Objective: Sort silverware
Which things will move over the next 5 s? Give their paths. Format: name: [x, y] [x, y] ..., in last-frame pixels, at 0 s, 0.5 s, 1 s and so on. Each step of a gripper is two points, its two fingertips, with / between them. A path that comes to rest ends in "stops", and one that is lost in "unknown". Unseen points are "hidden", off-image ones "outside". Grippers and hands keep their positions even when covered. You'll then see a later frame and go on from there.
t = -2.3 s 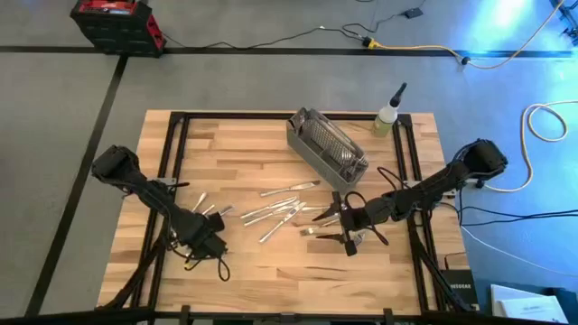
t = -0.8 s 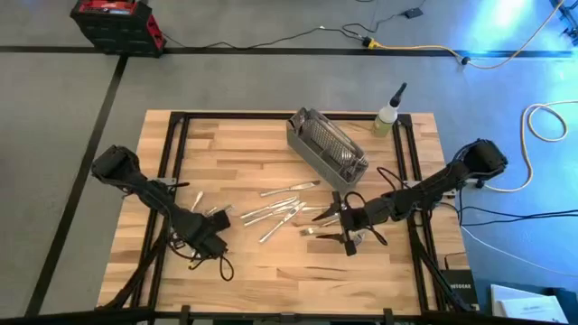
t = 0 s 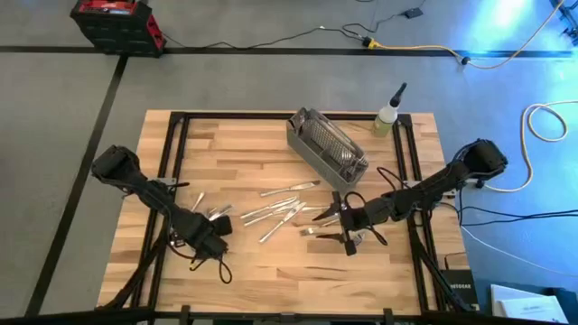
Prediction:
silver fork: [208, 225] [217, 223] [250, 225] [287, 215] [316, 195] [346, 175] [350, 170] stops
silver fork: [370, 229] [370, 229] [370, 229] [370, 229] [370, 229] [370, 229] [370, 229] [369, 230] [368, 230] [366, 230] [352, 233]
left gripper: [206, 224]/[210, 227] [215, 222]/[219, 226] [252, 223]/[253, 227] [289, 213]/[289, 216] [319, 193]/[319, 196] [348, 172]/[348, 175] [352, 166]/[352, 169] [352, 160]/[353, 166] [351, 153]/[352, 164] [349, 147]/[351, 162] [311, 157]/[312, 169]
right gripper: [312, 220]/[315, 237] [310, 219]/[313, 235] [308, 218]/[311, 234] [318, 217]/[320, 233] [335, 215]/[335, 231] [351, 213]/[350, 229] [355, 218]/[356, 234] [357, 222]/[358, 236] [357, 228]/[358, 237] [357, 233]/[358, 237] [343, 234]/[344, 237]

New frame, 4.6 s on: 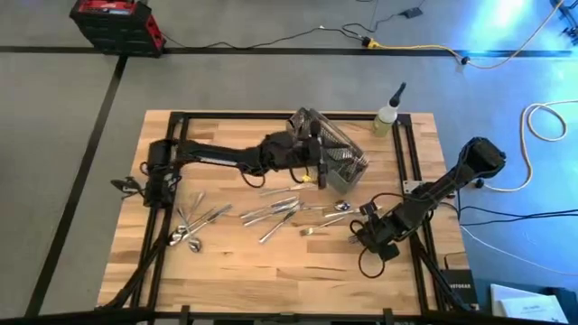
silver fork: [366, 230] [348, 233] [351, 190] [349, 170] stops
silver fork: [322, 226] [322, 226] [322, 226] [322, 226] [322, 226] [322, 226] [322, 226] [321, 226] [318, 225] [312, 223] [302, 217]
left gripper: [349, 145]/[351, 162] [302, 160]/[302, 171] [273, 175]/[273, 180] [264, 184]/[264, 187] [268, 192]/[268, 196] [310, 206]/[310, 217] [324, 217]/[324, 230] [320, 220]/[320, 230] [314, 224]/[315, 227] [308, 222]/[309, 226] [297, 216]/[300, 220]
right gripper: [357, 234]/[359, 237] [339, 234]/[340, 237] [350, 186]/[348, 189] [349, 163]/[348, 166] [350, 163]/[348, 167] [350, 153]/[342, 172] [355, 158]/[344, 173] [355, 159]/[344, 174] [352, 166]/[344, 181] [337, 189]/[336, 206] [320, 199]/[320, 216]

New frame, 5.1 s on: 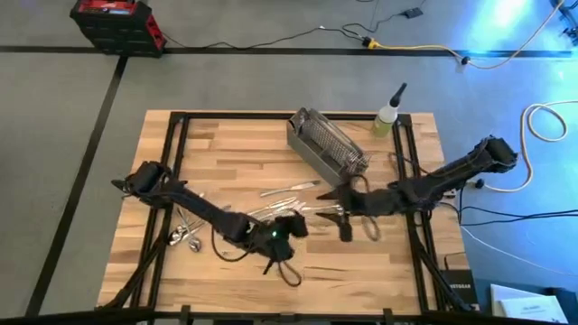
silver fork: [299, 214] [302, 212] [303, 211] [303, 211] [303, 211] [303, 211] [308, 206] [329, 190] [356, 162] [362, 161] [360, 159]
left gripper: [294, 214]/[296, 218] [295, 212]/[298, 216] [296, 211]/[299, 215] [296, 211]/[299, 215] [296, 211]/[299, 215] [295, 211]/[300, 215] [290, 206]/[301, 214] [279, 197]/[289, 207] [267, 186]/[274, 196] [280, 186]/[287, 198] [283, 185]/[290, 198]
right gripper: [316, 198]/[315, 214] [308, 207]/[306, 221] [307, 208]/[304, 217] [305, 211]/[304, 217] [303, 212]/[303, 216] [303, 212]/[303, 215] [307, 206]/[307, 209] [330, 183]/[329, 187] [359, 161]/[357, 162] stops

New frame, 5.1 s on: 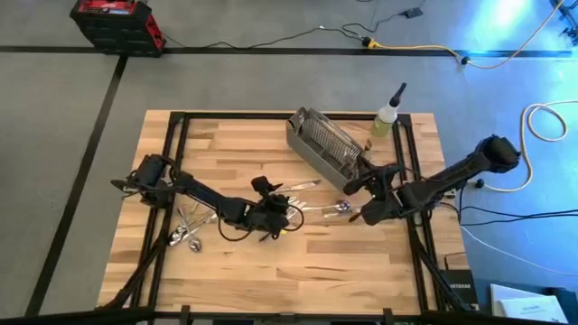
left gripper: [283, 184]/[290, 198] [281, 183]/[288, 197] [271, 181]/[278, 195] [246, 191]/[254, 203] [216, 209]/[227, 220] [190, 223]/[204, 230] [184, 227]/[199, 229] [185, 227]/[198, 229] [186, 227]/[196, 230] stops
right gripper: [360, 156]/[358, 158] [362, 155]/[353, 161] [361, 153]/[347, 161] stops

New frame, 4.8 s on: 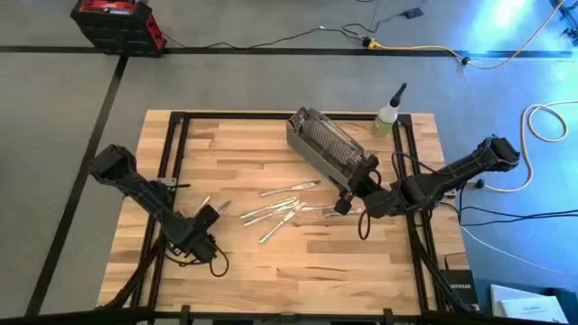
silver spoon: [190, 231] [190, 230] [209, 216] [252, 190] [288, 153] [295, 117] [300, 118] stops
silver table knife: [209, 220] [210, 220] [213, 219] [218, 217] stops
left gripper: [188, 228]/[192, 230] [189, 228]/[193, 229] [207, 214]/[211, 216] [252, 186]/[254, 188] [288, 150]/[289, 152] [295, 118]/[296, 120] [301, 116]/[302, 120] [301, 109]/[305, 120] [279, 119]/[280, 135] [230, 172]/[230, 190] [210, 201]/[214, 214]
right gripper: [365, 153]/[349, 165] [365, 153]/[349, 165] [361, 160]/[347, 172] [353, 175]/[343, 189] [344, 190]/[339, 205] [339, 194]/[336, 211] [337, 195]/[335, 211] [337, 195]/[334, 211] [333, 199]/[331, 216] [324, 203]/[321, 219] [319, 204]/[316, 219]

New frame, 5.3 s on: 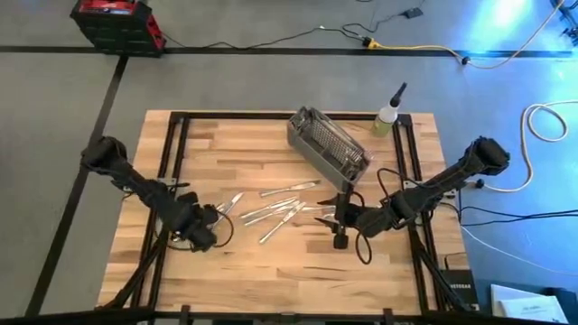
silver spoon: [201, 219] [203, 215] [206, 212] [209, 208] [237, 205] [260, 203] stops
silver spoon: [195, 225] [197, 222] [200, 219] [202, 217] stops
left gripper: [202, 212]/[210, 223] [204, 210]/[209, 218] [205, 208]/[209, 214] [207, 206]/[209, 209] [234, 201]/[237, 204] [257, 198]/[259, 200] stops
right gripper: [317, 203]/[313, 218] [314, 204]/[311, 219] [312, 204]/[309, 220] [309, 205]/[307, 221] [298, 206]/[299, 220] [285, 209]/[289, 219] [269, 212]/[271, 222] [260, 209]/[261, 220] stops

